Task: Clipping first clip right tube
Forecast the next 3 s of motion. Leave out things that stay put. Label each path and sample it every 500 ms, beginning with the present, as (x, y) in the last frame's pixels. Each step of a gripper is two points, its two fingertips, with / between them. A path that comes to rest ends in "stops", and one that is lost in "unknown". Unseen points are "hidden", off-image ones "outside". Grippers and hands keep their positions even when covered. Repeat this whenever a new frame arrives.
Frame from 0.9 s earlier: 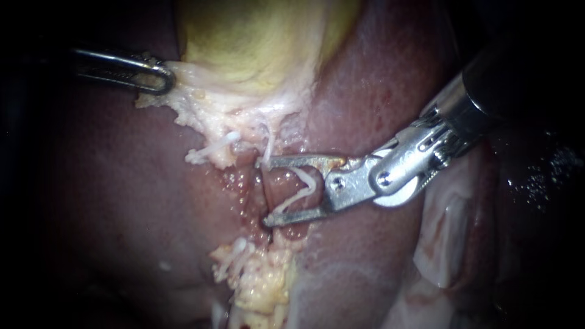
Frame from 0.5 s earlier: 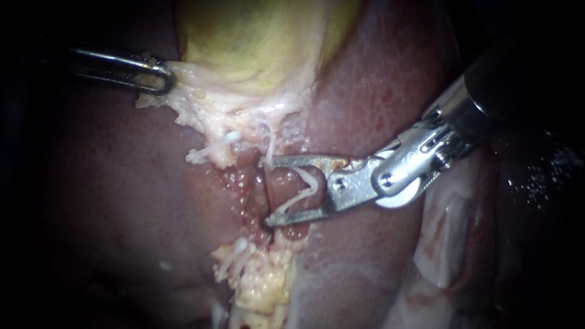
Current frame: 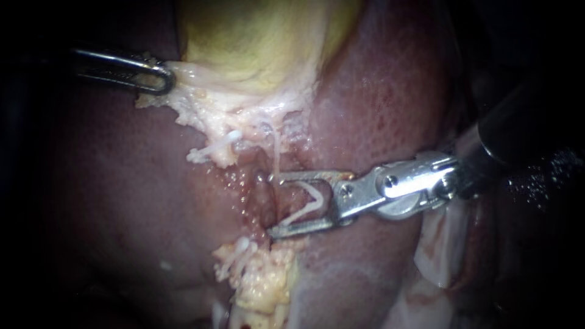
white surgical clip: (301, 200) (302, 220) (293, 227) (283, 234) (280, 236) stops
right gripper: (271, 177)/(269, 233) (271, 202)/(270, 249) (262, 209)/(261, 255) (253, 217)/(252, 261) (249, 223)/(249, 258) (246, 230)/(247, 252) (243, 236)/(245, 247)

